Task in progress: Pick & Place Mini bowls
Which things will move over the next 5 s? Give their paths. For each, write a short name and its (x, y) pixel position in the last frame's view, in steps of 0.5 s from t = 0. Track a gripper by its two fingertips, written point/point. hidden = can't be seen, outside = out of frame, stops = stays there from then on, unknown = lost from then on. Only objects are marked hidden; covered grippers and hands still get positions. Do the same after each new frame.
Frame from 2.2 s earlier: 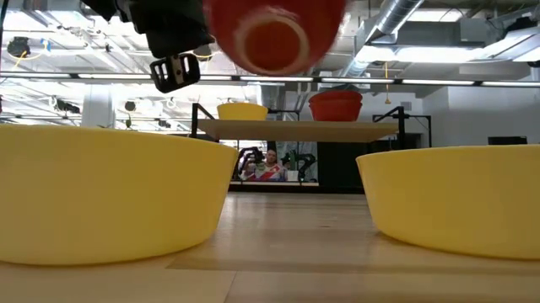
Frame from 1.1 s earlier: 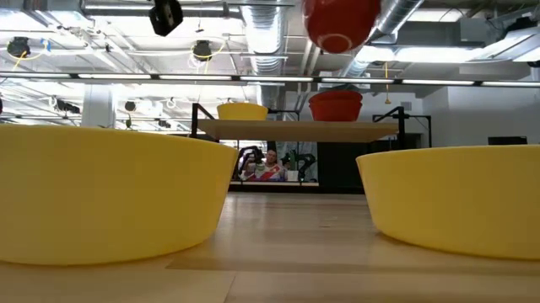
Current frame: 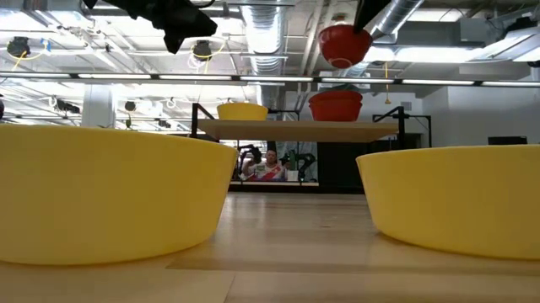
red mini bowl: (344, 45) (344, 66) (338, 77) (335, 89) (336, 92) (336, 93) (336, 94) (337, 94) (335, 98) stops
robot's right gripper: (355, 33)/(355, 33) (353, 52)/(353, 52) (348, 66)/(348, 66) (342, 76)/(342, 76) (346, 81)/(346, 81) (346, 81)/(346, 81) (346, 82)/(346, 82) (346, 83)/(346, 83) (346, 88)/(346, 88) stops

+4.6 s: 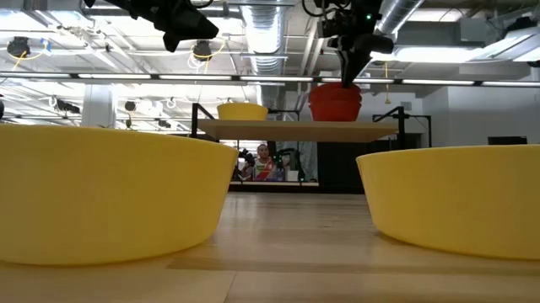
robot's left gripper: (217, 36)/(217, 33) (217, 36)/(217, 33) (217, 36)/(217, 33) (217, 36)/(217, 33) (217, 36)/(217, 33) (217, 36)/(217, 33) (216, 38)/(216, 34) (214, 41)/(215, 38) (211, 41)/(211, 37) (205, 16)/(204, 10) (146, 21)/(138, 10)
robot's right gripper: (345, 88)/(345, 87) (342, 87)/(342, 87) (343, 87)/(342, 87) (340, 87)/(340, 86) (340, 85)/(339, 85) (336, 72)/(335, 71) (329, 19)/(329, 19) outside outside outside outside/(459, 2)

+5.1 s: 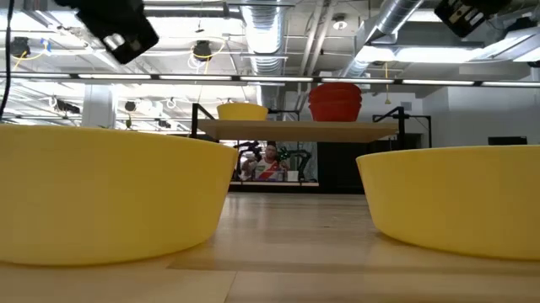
robot's left gripper: (140, 33)/(133, 23) outside (148, 33)/(144, 23) (125, 58)/(111, 28) (143, 88)/(134, 70) (154, 117)/(148, 107) (144, 139)/(139, 131) (147, 142)/(142, 133) (148, 141)/(142, 132) (139, 141)/(132, 131) (134, 161)/(126, 153)
robot's right gripper: outside outside (533, 3)/(517, 14) (521, 29)/(508, 37) (498, 47)/(489, 57) (498, 64)/(489, 73) (497, 70)/(489, 79) stops

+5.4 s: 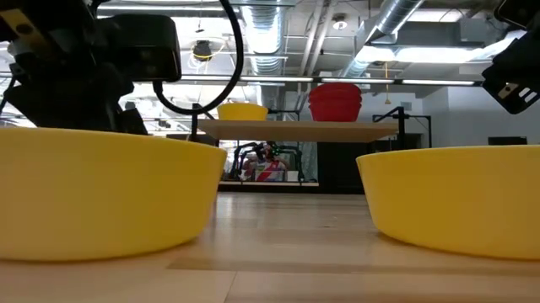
yellow mini bowl: (83, 193) (81, 194) (80, 194) (81, 194) (85, 194) (129, 145) (231, 24) (239, 17) (240, 57) (239, 82) (238, 101)
robot's left gripper: (129, 194)/(121, 189) (137, 187)/(130, 180) (148, 182)/(142, 176) (161, 173)/(155, 166) (165, 170)/(161, 165) (181, 135)/(180, 135) (245, 5)/(245, 5) (224, 27)/(224, 27) (224, 66)/(224, 66) (232, 94)/(232, 94) (226, 100)/(227, 100)
robot's right gripper: (497, 64)/(488, 74) (497, 61)/(488, 71) (497, 61)/(488, 71) (497, 61)/(488, 71) (497, 61)/(488, 71) (497, 61)/(488, 71) (496, 60)/(488, 70) (424, 68)/(422, 76) (389, 60)/(390, 68) (385, 65)/(386, 72) (385, 65)/(386, 72)

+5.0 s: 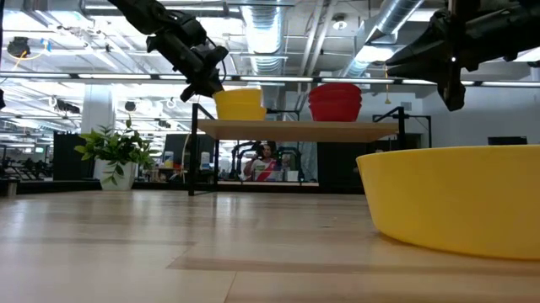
robot's left gripper: (226, 100)/(227, 100) (229, 99)/(230, 98) (225, 103)/(226, 102) (227, 87)/(228, 86) (232, 13)/(232, 11) outside outside outside (338, 60)/(342, 53) (323, 97)/(329, 85) (332, 55)/(337, 38)
robot's right gripper: (385, 65)/(386, 72) (385, 65)/(386, 72) (385, 65)/(386, 72) (385, 65)/(386, 73) (390, 66)/(390, 74) (429, 57)/(424, 66) outside/(535, 107) outside outside outside/(534, 116) outside

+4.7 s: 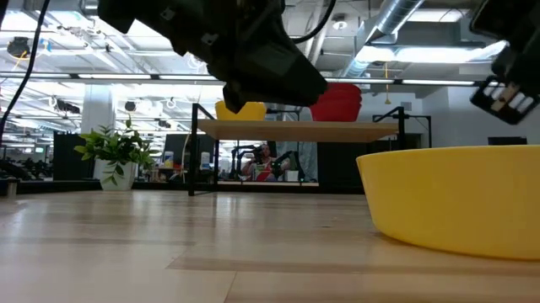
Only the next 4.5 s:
yellow mini bowl: (484, 200) (484, 200) (468, 200) (454, 191) (439, 182) (397, 132) (330, 62) (281, 88) (257, 104) (253, 95)
robot's left gripper: (318, 100)/(324, 88) (301, 83)/(302, 71) (274, 50)/(273, 36) (265, 28)/(265, 13) (266, 29)/(265, 14) (267, 28)/(265, 16) (246, 18)/(241, 16) (211, 47)/(198, 48) (195, 85)/(176, 88) (199, 90)/(180, 93)
robot's right gripper: (531, 61)/(518, 76) outside outside/(537, 154) outside/(527, 168) outside/(522, 179) (470, 125)/(469, 125) outside (308, 68)/(308, 68) (279, 81)/(279, 81) (273, 64)/(273, 64)

